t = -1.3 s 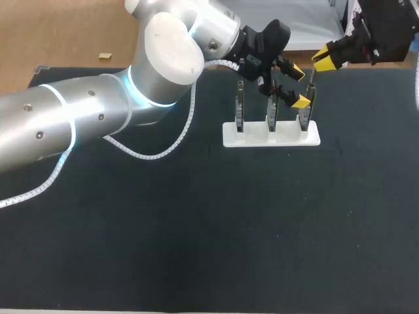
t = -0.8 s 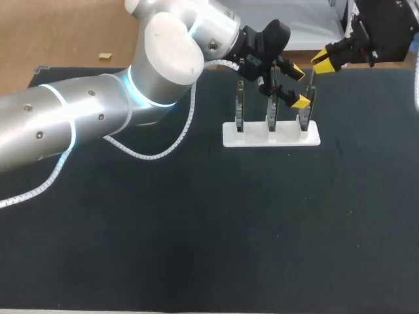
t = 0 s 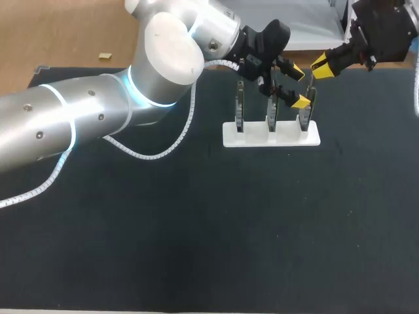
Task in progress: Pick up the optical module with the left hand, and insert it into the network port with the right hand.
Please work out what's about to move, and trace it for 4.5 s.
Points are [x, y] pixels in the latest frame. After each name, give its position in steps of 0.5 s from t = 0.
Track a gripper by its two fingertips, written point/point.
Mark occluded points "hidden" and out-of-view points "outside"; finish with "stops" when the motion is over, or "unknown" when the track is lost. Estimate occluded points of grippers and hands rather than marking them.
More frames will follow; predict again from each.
robot's right gripper: [314, 75]/[314, 71] [317, 74]/[313, 58] [322, 71]/[316, 56] [314, 71]/[314, 71] [312, 75]/[312, 75] [311, 77]/[311, 77] [311, 79]/[311, 79] [311, 80]/[311, 80] [310, 79]/[310, 79] [313, 69]/[313, 69]

